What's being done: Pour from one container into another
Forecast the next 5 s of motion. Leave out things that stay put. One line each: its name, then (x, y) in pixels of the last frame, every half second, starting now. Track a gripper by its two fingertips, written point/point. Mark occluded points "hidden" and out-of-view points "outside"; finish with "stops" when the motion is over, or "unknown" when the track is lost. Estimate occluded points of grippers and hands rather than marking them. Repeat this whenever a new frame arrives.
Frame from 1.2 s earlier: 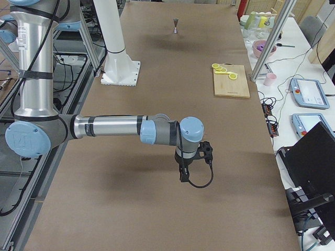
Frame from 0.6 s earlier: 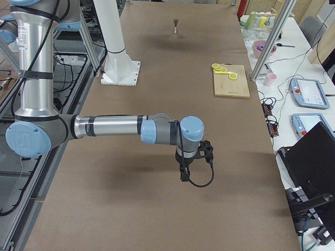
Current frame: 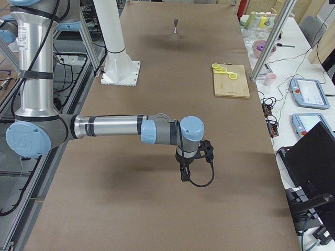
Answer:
robot's right gripper: (181, 160)/(183, 178) (180, 161)/(183, 179) (180, 161)/(183, 180) (183, 160)/(186, 178) (184, 159)/(188, 177) (187, 160)/(192, 177) (191, 155)/(199, 171) (192, 149)/(203, 163) (196, 142)/(208, 153) (196, 139)/(209, 149) (197, 135)/(210, 144)

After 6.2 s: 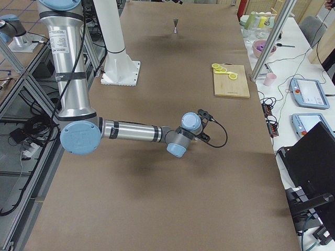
robot's left gripper: (182, 0)/(181, 5) (181, 6)/(180, 11) (181, 12)/(179, 17) (180, 15)/(179, 20) (179, 17)/(177, 22) (178, 19)/(177, 25) (178, 21)/(176, 27) (178, 22)/(176, 28) (177, 24)/(176, 29) stops
robot's right gripper: (193, 131)/(205, 139) (193, 131)/(204, 140) (195, 131)/(206, 140) (195, 131)/(206, 140) (195, 128)/(207, 136) (196, 124)/(207, 133) (196, 126)/(206, 135) (196, 129)/(206, 138) (197, 128)/(207, 137) (195, 129)/(205, 138) (194, 130)/(203, 138)

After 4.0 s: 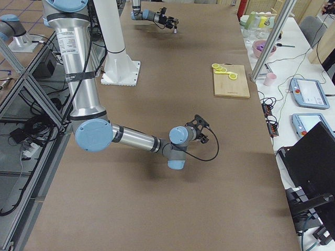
robot's right gripper: (197, 128)/(207, 137) (195, 129)/(205, 138) (194, 130)/(203, 138) (195, 130)/(203, 137) (198, 130)/(206, 137) (199, 131)/(206, 137) (201, 131)/(207, 136) (208, 125)/(215, 130) (210, 121)/(217, 126) stops

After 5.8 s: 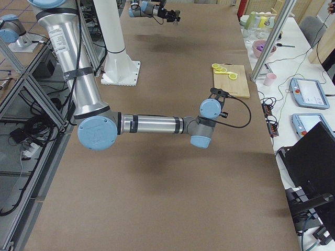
steel jigger: (176, 18) (181, 18) (185, 18) (192, 21) (201, 25) (209, 30) (216, 36) hidden hidden hidden hidden
clear glass cup: hidden hidden hidden hidden hidden (208, 73) (207, 66) (205, 61) (206, 58) (208, 57) (210, 56)
robot's left gripper: (179, 20)/(178, 22) (182, 19)/(182, 21) (188, 20)/(187, 21) (194, 21)/(193, 23) (202, 25)/(201, 27) (212, 31)/(212, 33) (220, 37)/(219, 40) (220, 47)/(219, 49) (218, 54)/(218, 57) (218, 57)/(217, 60) (216, 59)/(216, 62)
robot's right gripper: (211, 111)/(219, 114) (209, 98)/(217, 101) (208, 91)/(216, 93) (207, 82)/(215, 84) (207, 74)/(215, 77) (205, 70)/(213, 72) (205, 63)/(213, 65) (202, 59)/(210, 61) (203, 58)/(211, 60) (205, 56)/(213, 58) (211, 55)/(219, 57)

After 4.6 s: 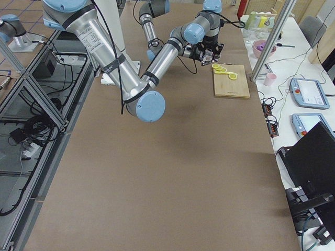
clear glass cup: (208, 56) (210, 56) (213, 54) (216, 51) (217, 51) (213, 53) (209, 54) stops
robot's left gripper: (218, 58)/(217, 61) (216, 59)/(216, 62) (216, 59)/(215, 62) (215, 61)/(214, 63) (212, 62)/(212, 65) stops
robot's right gripper: (205, 56)/(213, 58) (212, 55)/(220, 57) (215, 52)/(224, 54) (215, 51)/(223, 52) (213, 52)/(221, 54) (208, 53)/(216, 55) (206, 54)/(214, 57) stops

